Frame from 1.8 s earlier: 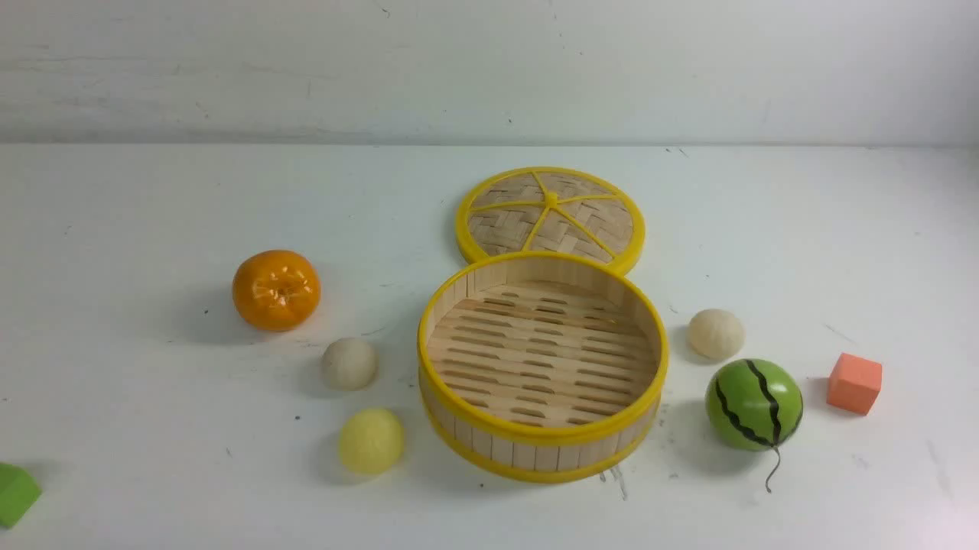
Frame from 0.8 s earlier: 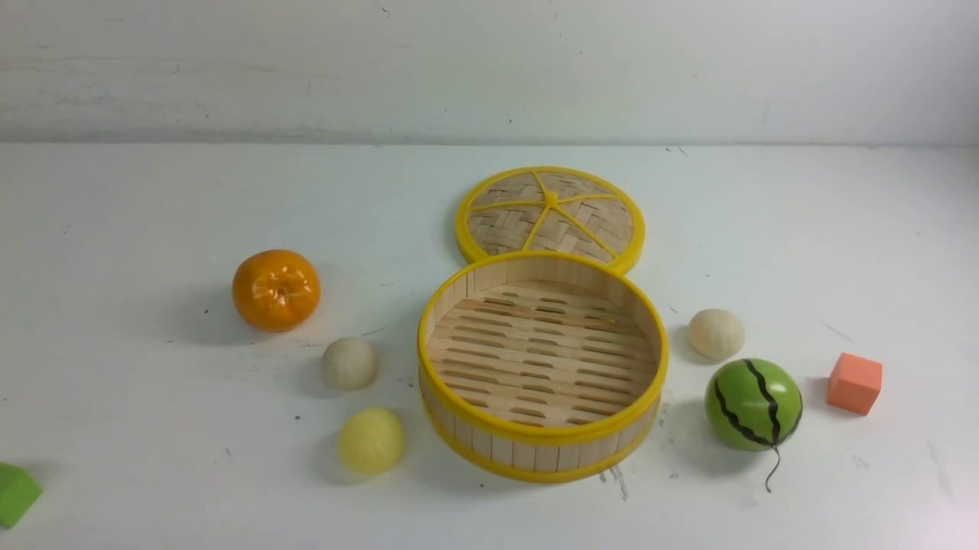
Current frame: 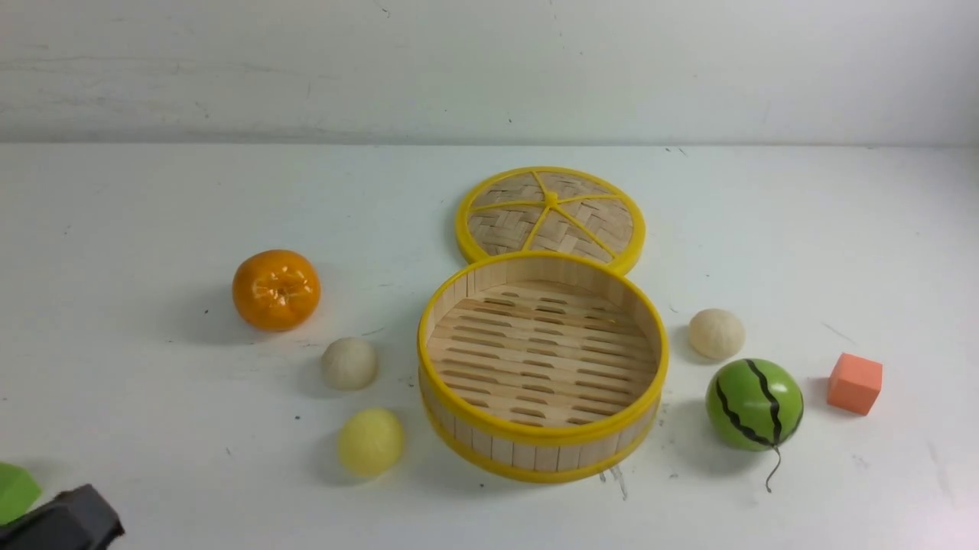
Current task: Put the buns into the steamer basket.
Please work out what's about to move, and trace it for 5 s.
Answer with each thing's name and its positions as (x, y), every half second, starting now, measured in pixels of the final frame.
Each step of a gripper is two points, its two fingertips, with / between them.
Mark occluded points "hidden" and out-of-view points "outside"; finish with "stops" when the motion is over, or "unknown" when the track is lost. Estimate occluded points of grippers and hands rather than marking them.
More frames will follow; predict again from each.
yellow bun: (370, 442) (370, 442) (370, 442) (370, 442) (370, 442) (365, 440) (450, 387) (511, 365) (512, 373) stops
robot's left gripper: (75, 513)/(78, 509) (209, 496)/(209, 496) (355, 442)/(355, 442) (356, 423)/(383, 432) (361, 420)/(387, 431) (376, 428)/(376, 428) (446, 334)/(446, 334) (514, 358)/(519, 360) (386, 267)/(421, 279) (335, 331)/(353, 335) (345, 333)/(369, 340)

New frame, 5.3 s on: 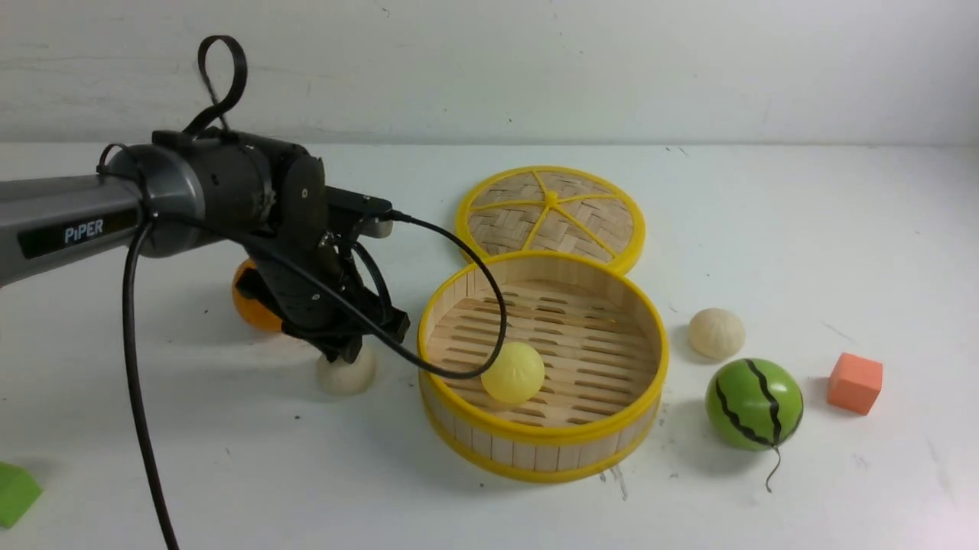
white bun: (346, 367) (348, 365) (349, 362) (347, 362) (344, 361) (406, 326) (498, 287) (495, 304) stops
robot's left gripper: (343, 349)/(356, 353) (346, 292)/(346, 292) (342, 334)/(352, 337) (336, 333)/(366, 342) (341, 348)/(361, 354) (391, 288)/(391, 289) (504, 288)/(508, 289) (467, 199)/(491, 205) (370, 241)/(370, 241) (181, 467)/(181, 467) (139, 508)/(139, 508)

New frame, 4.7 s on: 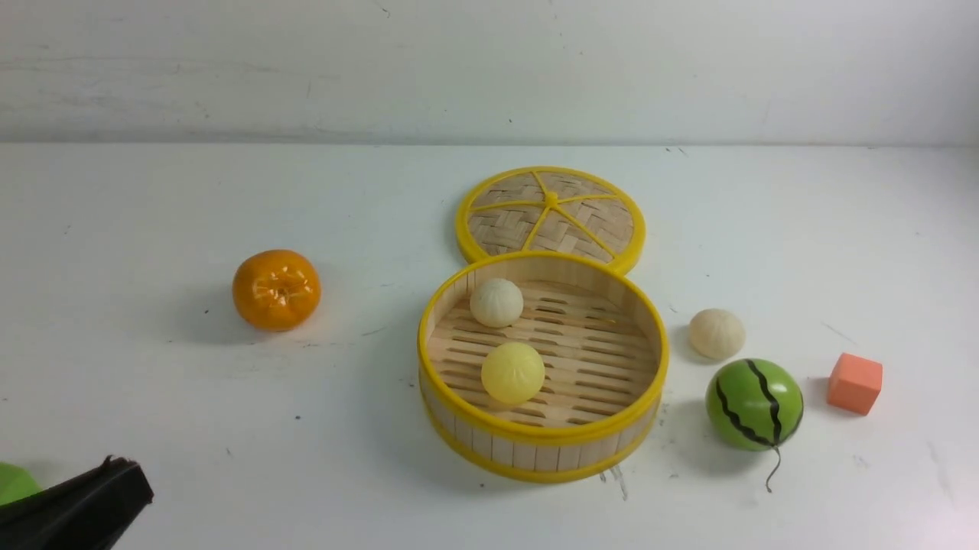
white bun: (716, 333) (716, 333) (716, 333) (716, 333) (716, 333) (707, 334) (666, 337) (624, 340) (590, 342) stops
robot's left gripper: (130, 481)/(130, 481) (140, 511)/(140, 511) (140, 510)/(140, 511) (139, 510)/(141, 511) (139, 510)/(141, 511) (139, 510)/(141, 511) (139, 510)/(141, 512) (139, 511)/(142, 513) stops
robot's right gripper: outside outside outside (865, 345)/(868, 345) (725, 312)/(738, 311) (708, 312)/(738, 311) (709, 320)/(720, 320) (655, 266)/(658, 266) (581, 333)/(590, 331) (647, 285)/(700, 274) (883, 396)/(883, 396)

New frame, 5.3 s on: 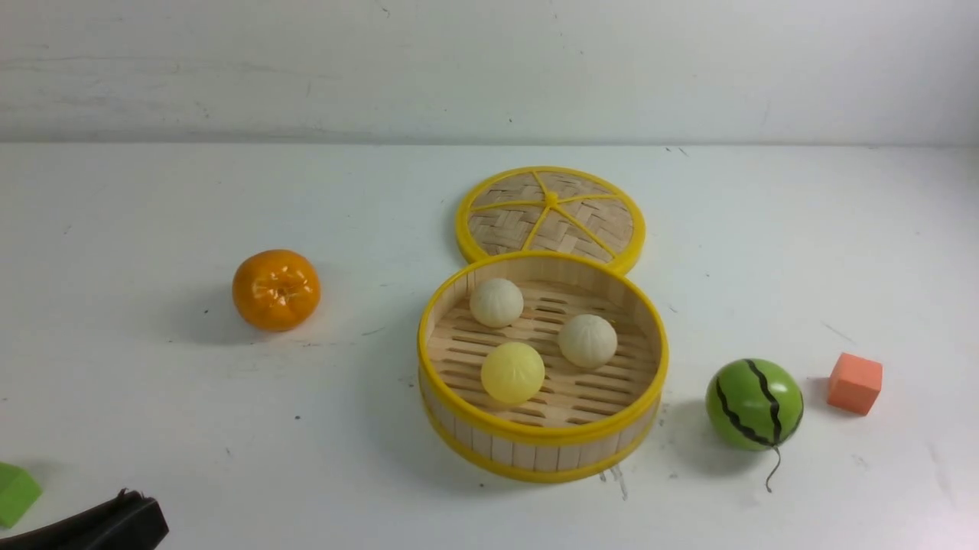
robot's left gripper: (138, 513)/(147, 518) (138, 514)/(148, 520) (139, 516)/(151, 522) (139, 516)/(153, 524) (139, 520)/(155, 529) (140, 523)/(157, 533) (38, 460)/(49, 462) outside stops

